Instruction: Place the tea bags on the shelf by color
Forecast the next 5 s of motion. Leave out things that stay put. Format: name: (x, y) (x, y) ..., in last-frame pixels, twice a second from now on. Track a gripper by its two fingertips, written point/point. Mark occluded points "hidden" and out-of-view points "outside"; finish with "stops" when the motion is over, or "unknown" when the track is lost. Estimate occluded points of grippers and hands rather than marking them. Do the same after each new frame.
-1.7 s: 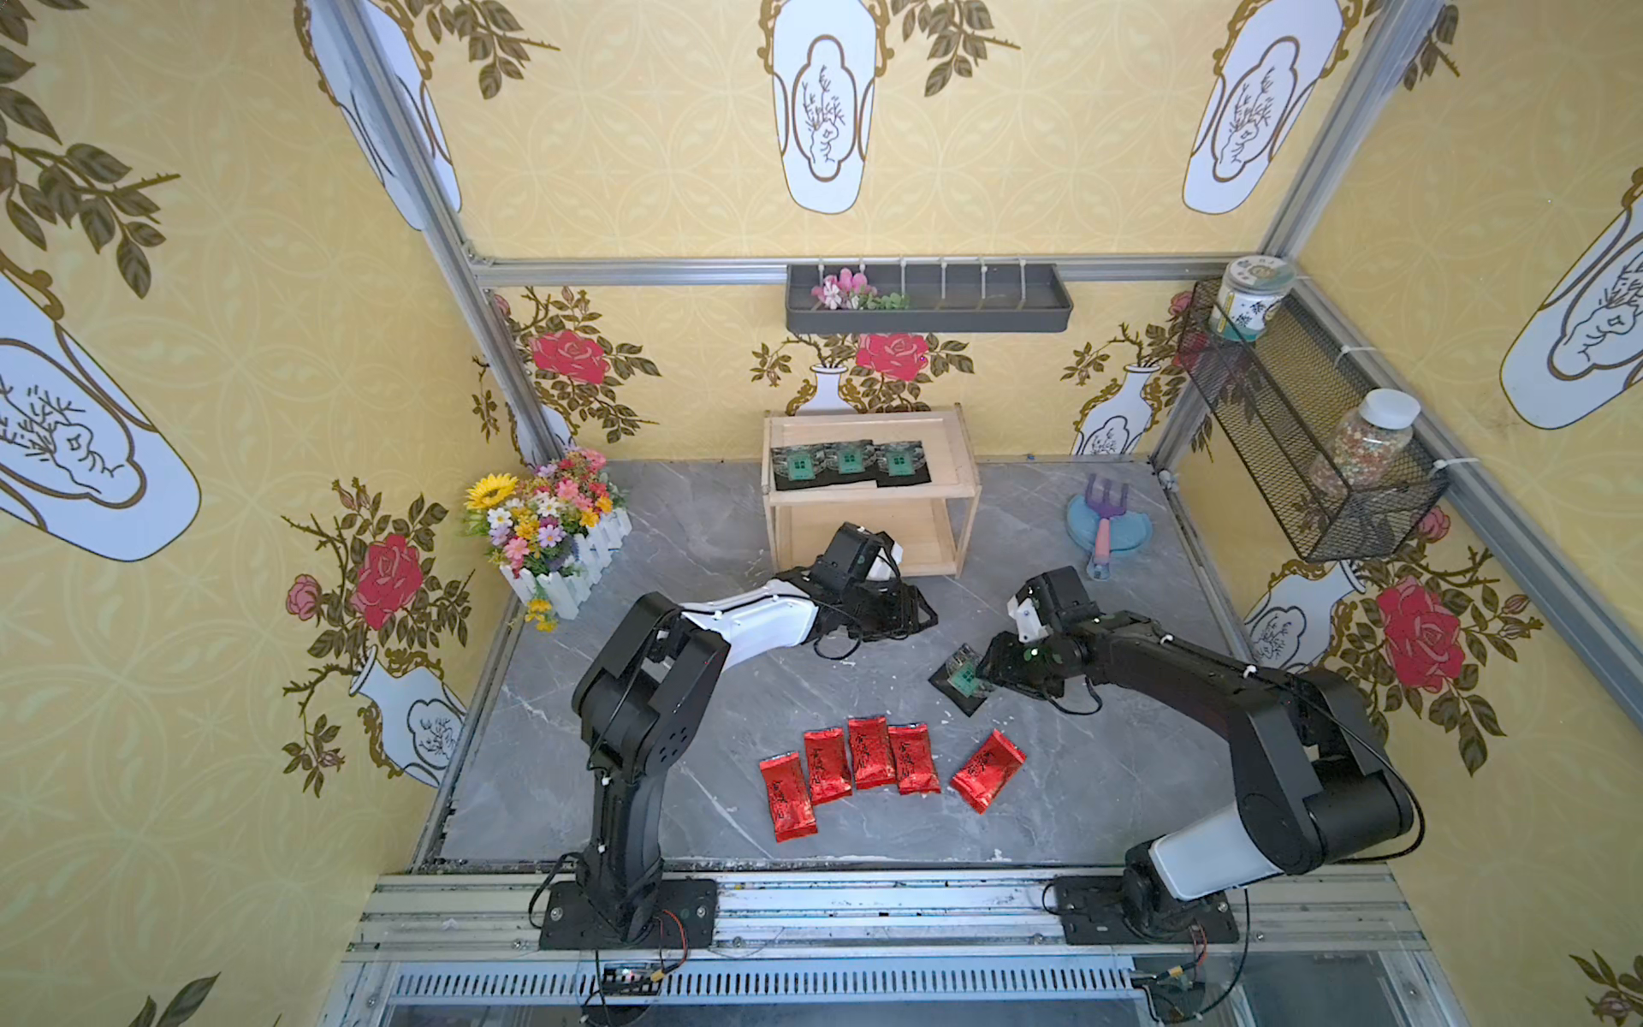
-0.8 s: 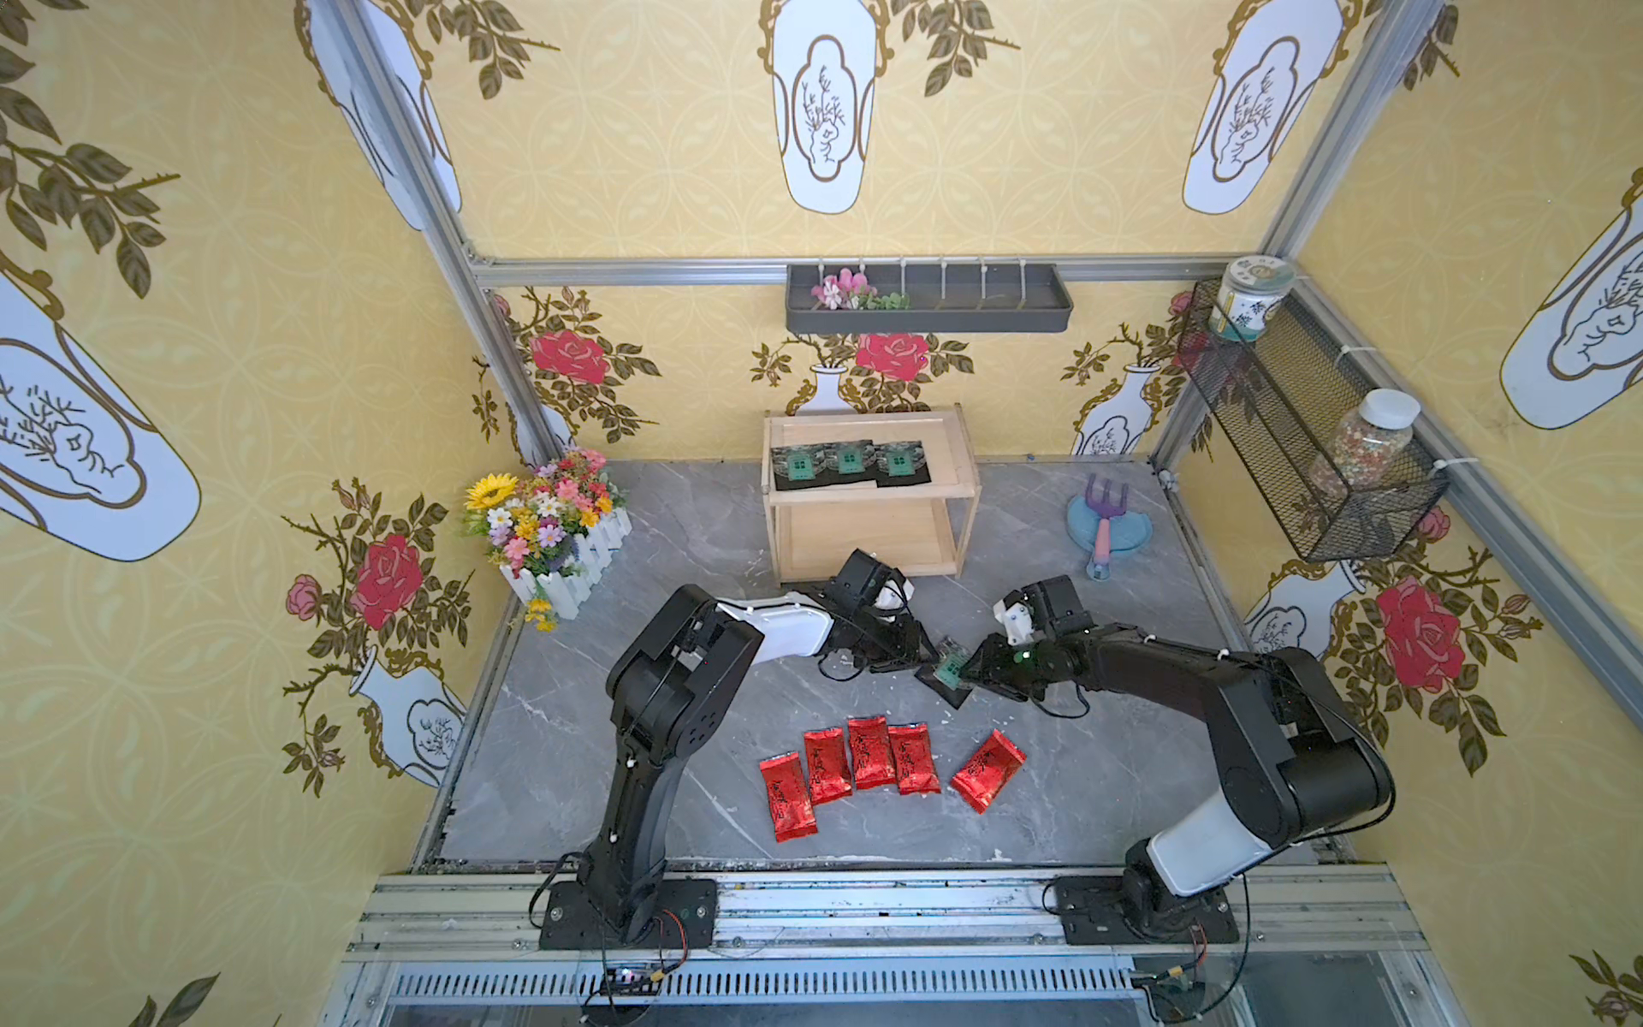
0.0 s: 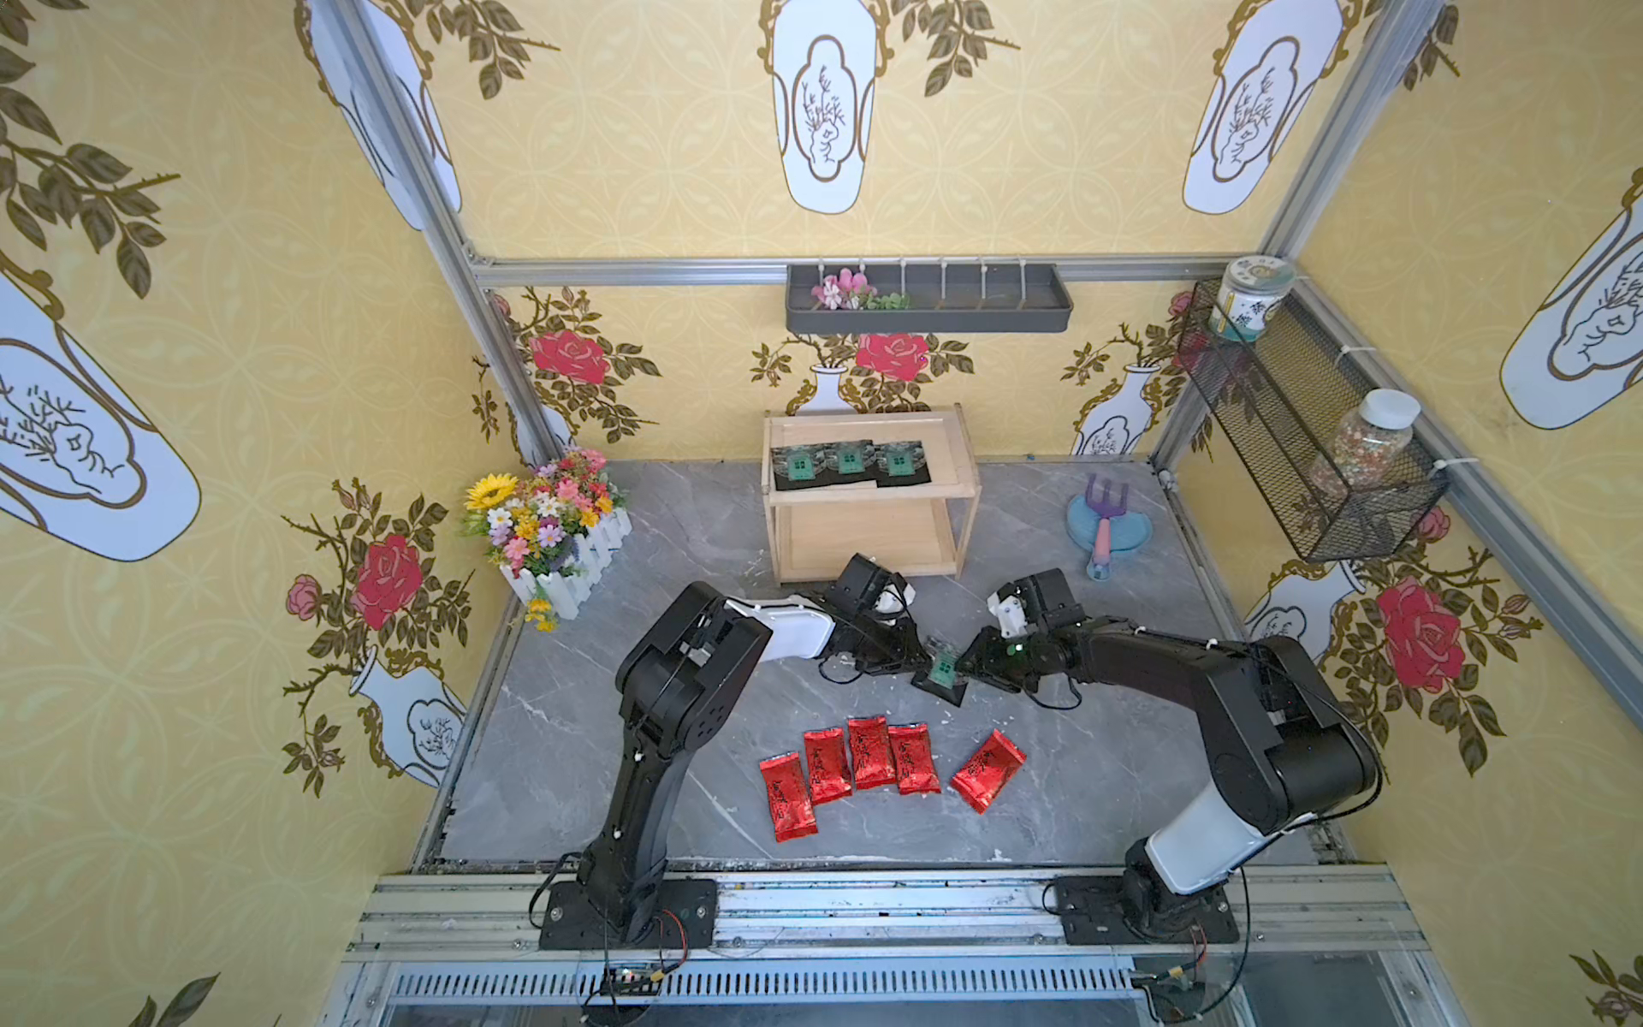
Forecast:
green tea bag: (942, 670) (942, 642) (937, 604) (925, 589) (922, 583) (919, 583) (931, 559) (949, 493) (938, 459) (927, 441) (934, 444)
robot's left gripper: (924, 663)/(929, 663) (928, 640)/(929, 639) (916, 601)/(917, 601) (904, 587)/(904, 586) (900, 583)/(901, 582) (898, 584)/(898, 584) (892, 579)/(897, 573) (869, 559)/(882, 554) (861, 572)/(874, 567) stops
robot's right gripper: (956, 666)/(970, 672) (968, 615)/(981, 622) (960, 572)/(967, 587) (955, 569)/(957, 581) (944, 575)/(945, 583) (943, 577)/(943, 578) (951, 558)/(951, 559) (974, 483)/(974, 484) (952, 431)/(953, 432) stops

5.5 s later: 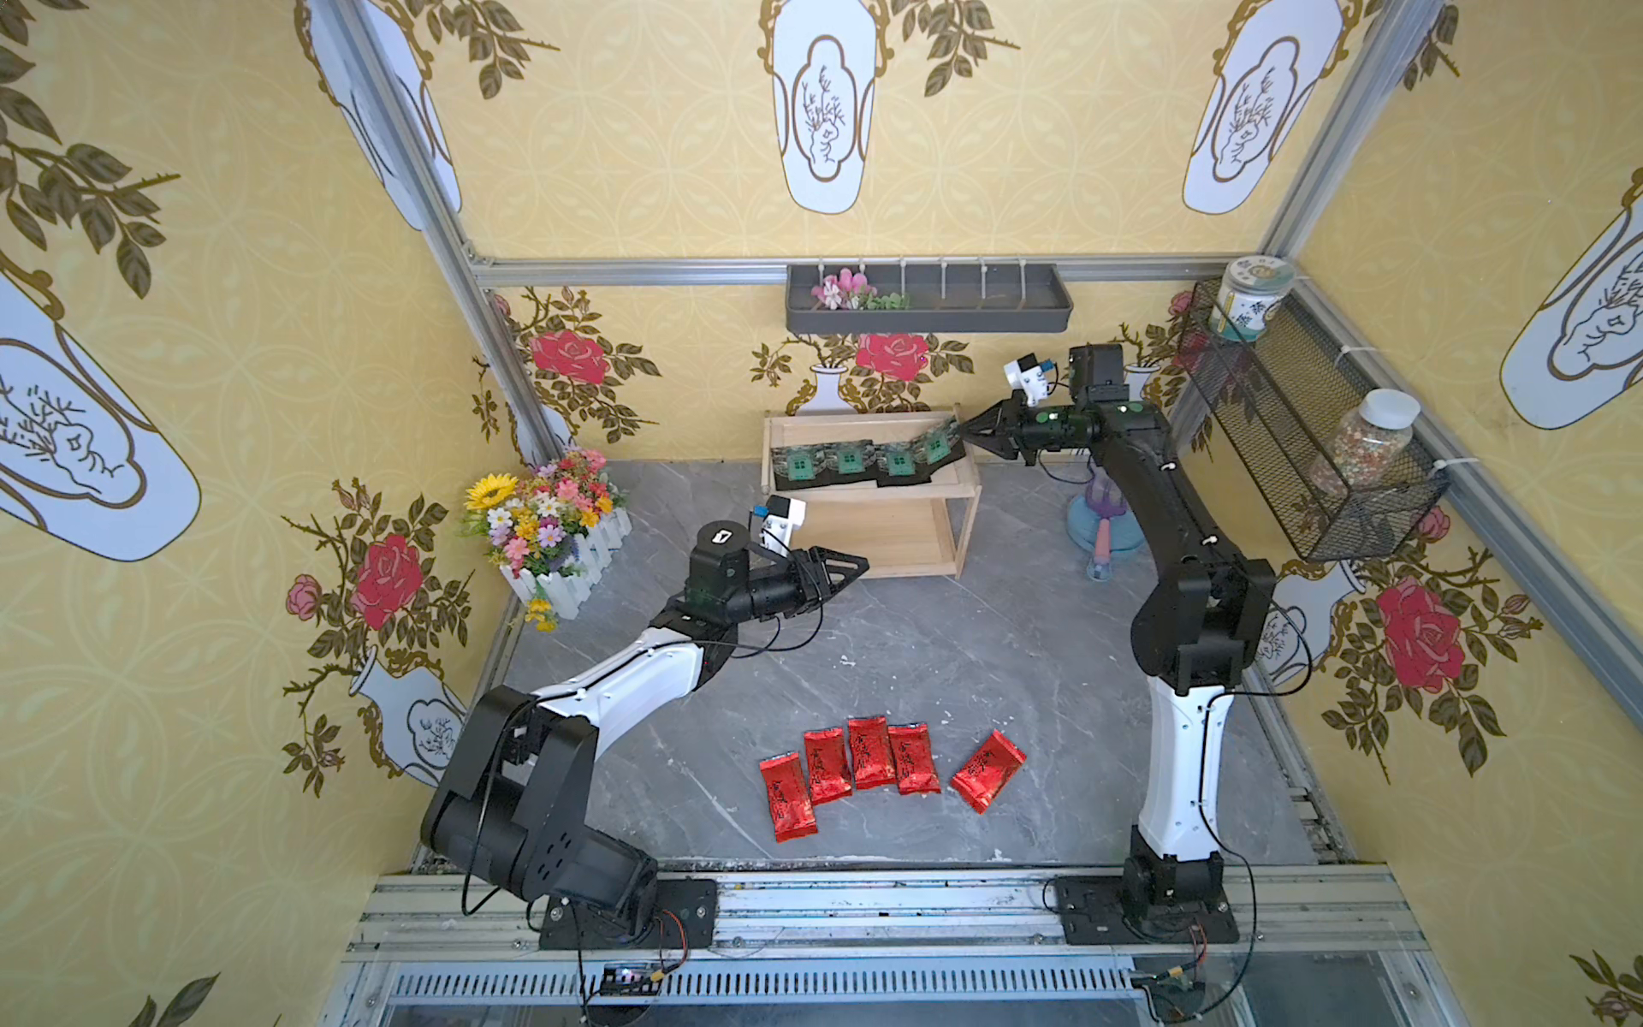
red tea bag: (827, 763) (827, 763) (827, 763) (827, 763) (827, 763) (827, 764) (827, 757) (820, 714) (815, 684) stops
robot's left gripper: (852, 568)/(865, 563) (852, 569)/(865, 563) (847, 566)/(860, 560) (811, 618)/(832, 608) (791, 660)/(815, 646) (787, 669)/(812, 654) (775, 674)/(798, 656) (773, 682)/(794, 663) (780, 687)/(799, 668) (786, 685)/(803, 666) (794, 679)/(811, 661)
robot's right gripper: (958, 430)/(961, 433) (963, 435)/(966, 439) (966, 445)/(977, 451) (892, 595)/(914, 587) (842, 719)/(862, 695) (825, 814)/(843, 757) (832, 797)/(852, 740) (829, 740)/(856, 693) (828, 709)/(859, 672) (858, 675)/(879, 676) (841, 678)/(854, 686)

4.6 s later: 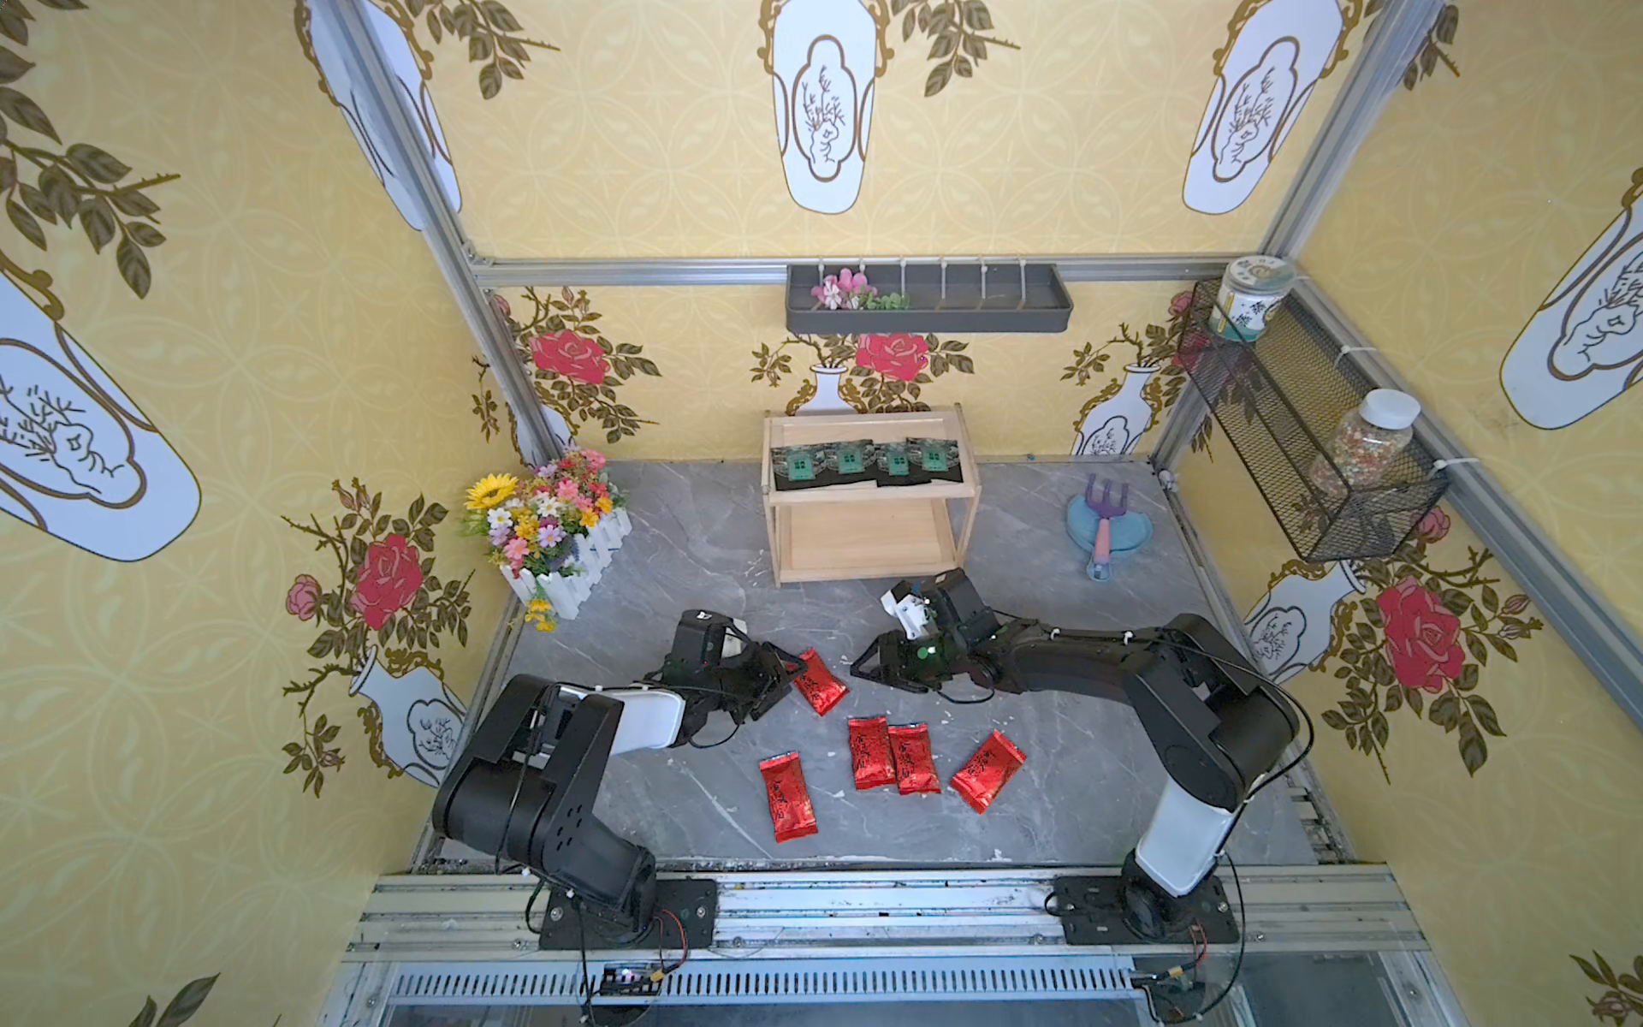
red tea bag: (816, 680) (816, 680) (814, 680) (814, 680) (815, 673) (816, 664) (811, 621) (804, 555) stops
robot's left gripper: (787, 684)/(805, 665) (794, 679)/(811, 661) (794, 680)/(811, 662) (791, 691)/(808, 674) (800, 690)/(817, 673) (795, 673)/(811, 656) (763, 635)/(780, 618) (762, 619)/(779, 601) stops
robot's right gripper: (852, 672)/(870, 677) (841, 680)/(852, 689) (835, 681)/(841, 686) (835, 686)/(846, 696) (835, 691)/(838, 696) (838, 687)/(838, 687) (830, 645)/(831, 646) (813, 582)/(814, 583) (809, 571)/(810, 572) stops

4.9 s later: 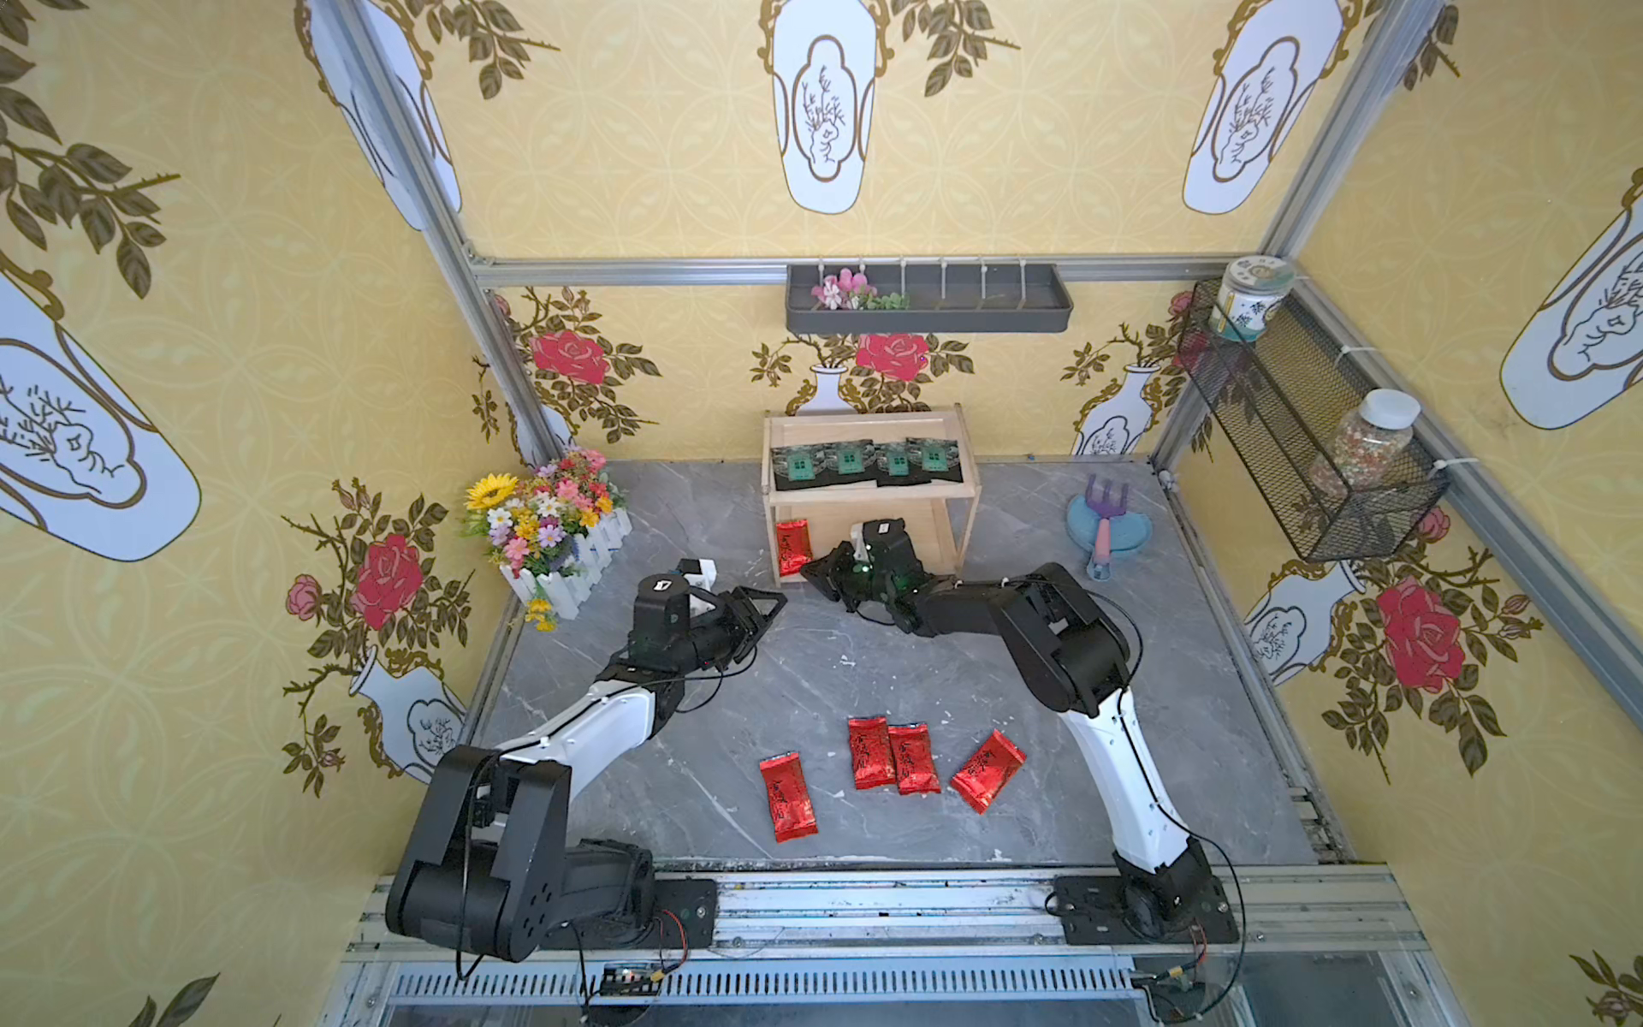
red tea bag: (788, 796) (788, 796) (788, 796) (788, 796) (788, 796) (788, 796) (788, 796) (789, 795) (793, 790) (796, 769) (795, 736)
robot's left gripper: (766, 616)/(782, 598) (765, 615)/(781, 598) (763, 616)/(780, 599) (757, 655)/(774, 635) (761, 715)/(782, 693) (756, 748)/(781, 725) (759, 765)/(781, 745) (765, 764)/(777, 753) (770, 762)/(773, 759) (773, 755)/(774, 754) (769, 710)/(770, 709)
robot's right gripper: (801, 569)/(803, 571) (801, 565)/(806, 573) (806, 565)/(814, 578) (801, 621)/(821, 624) (816, 654)/(837, 649) (825, 649)/(845, 645) (825, 650)/(844, 648) (822, 646)/(842, 645) stops

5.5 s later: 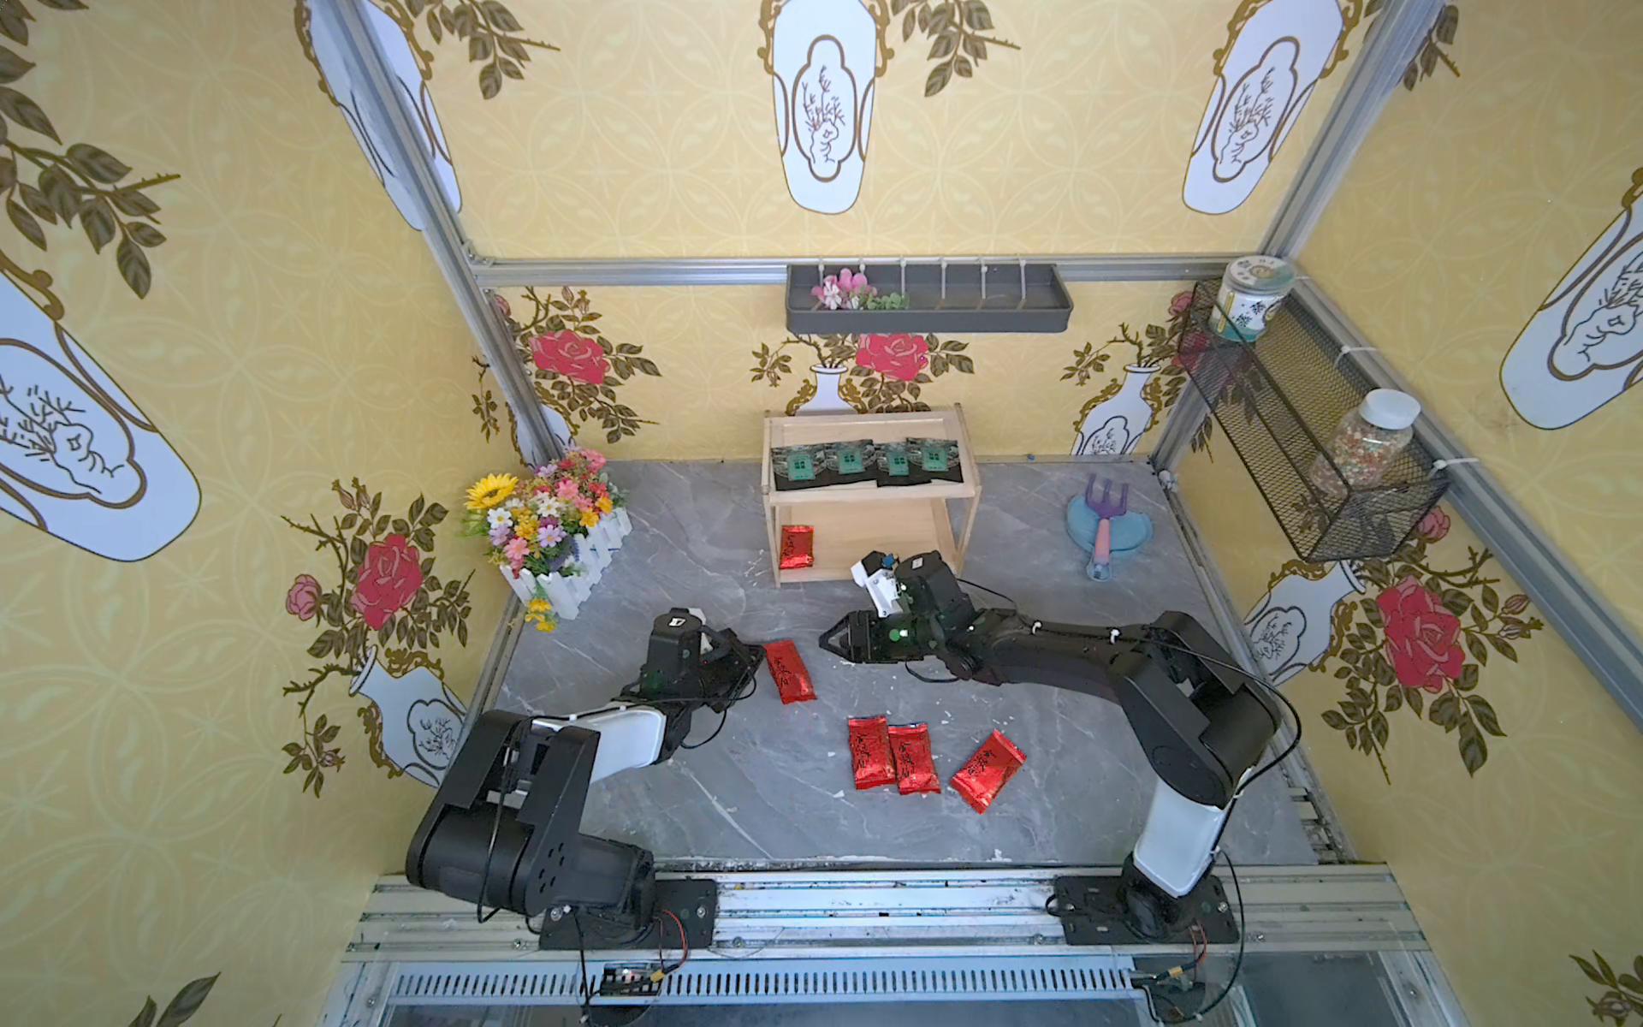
red tea bag: (788, 670) (792, 650) (795, 640) (796, 636) (796, 634) (804, 616) (822, 579) (835, 556) stops
robot's left gripper: (760, 650)/(761, 649) (763, 631)/(764, 630) (766, 622)/(766, 621) (768, 617)/(768, 616) (768, 617)/(768, 616) (764, 617)/(770, 605) stops
robot's right gripper: (822, 642)/(841, 642) (826, 647)/(836, 660) (822, 639)/(828, 653) (819, 640)/(821, 648) (820, 643)/(820, 644) (822, 633)/(822, 634) (848, 587)/(849, 587) (854, 567)/(854, 568) stops

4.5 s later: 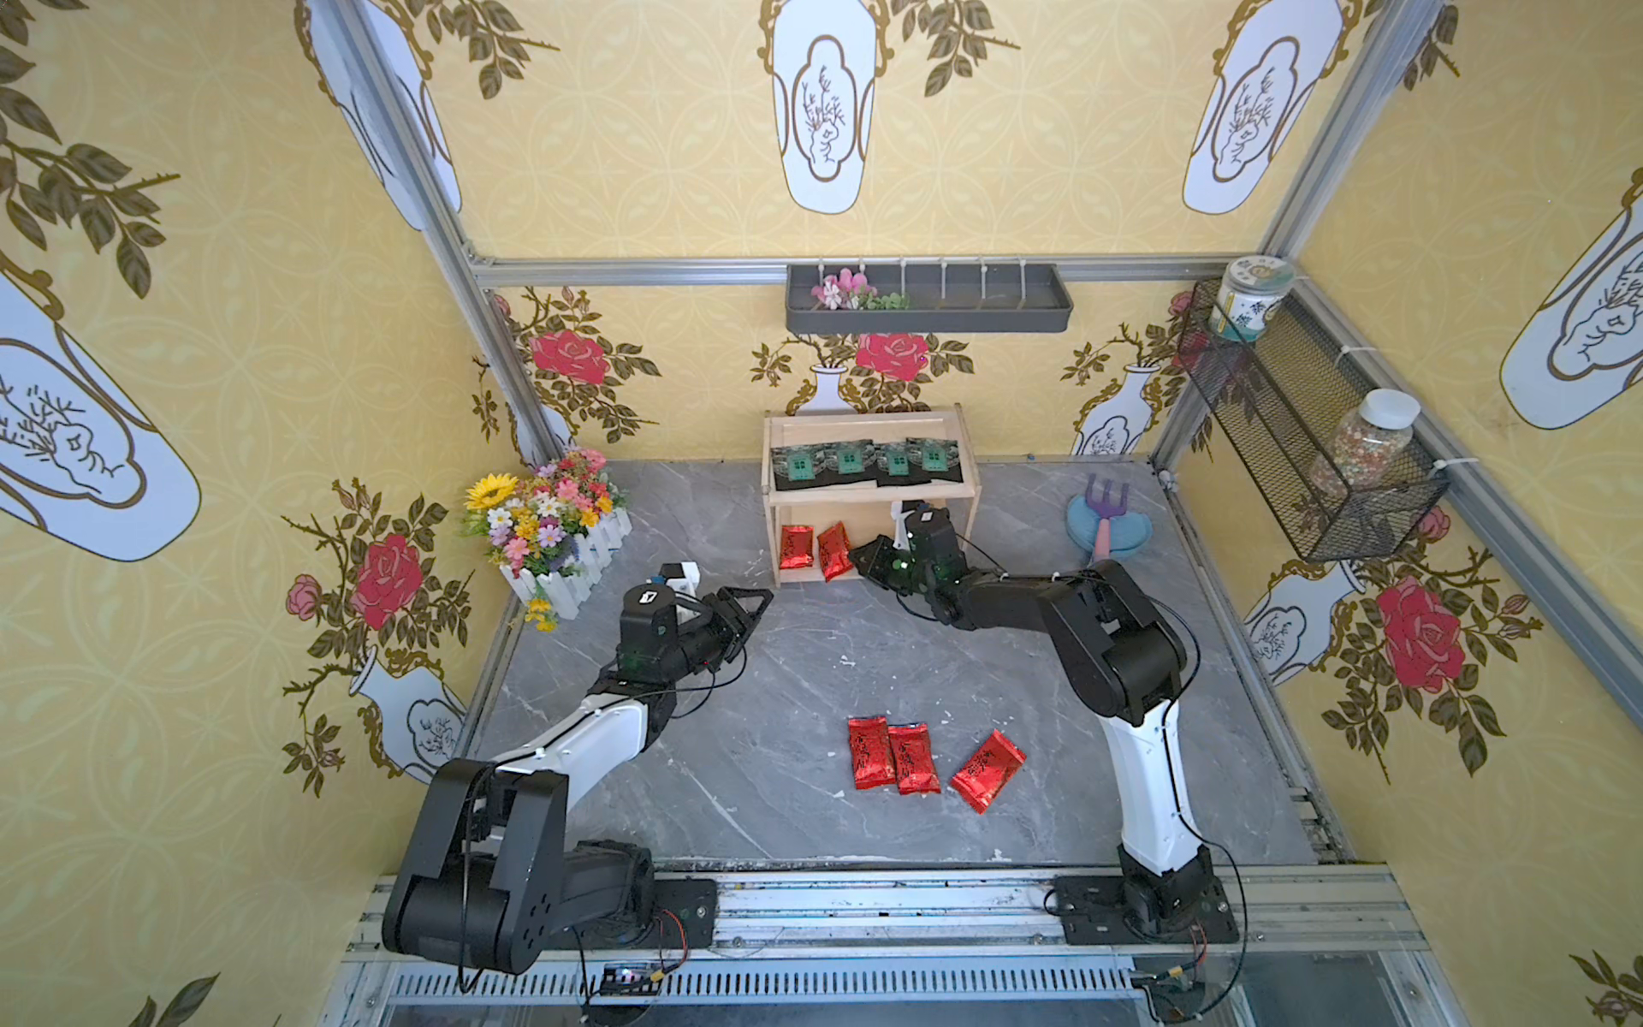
robot's left gripper: (755, 612)/(769, 594) (755, 613)/(769, 595) (755, 613)/(770, 595) (756, 613)/(770, 595) (756, 613)/(770, 595) (756, 614)/(770, 596) (756, 614)/(771, 596) (757, 615)/(771, 597) (762, 625)/(777, 607) (813, 667)/(843, 664) (862, 712)/(910, 745)
robot's right gripper: (849, 555)/(852, 556) (851, 560)/(854, 562) (849, 553)/(853, 555) (842, 544)/(854, 551) (838, 545)/(853, 554) (833, 543)/(848, 552) (831, 541)/(847, 550) (828, 541)/(844, 550) (833, 556)/(856, 562) (854, 614)/(883, 611) (870, 615)/(902, 612)

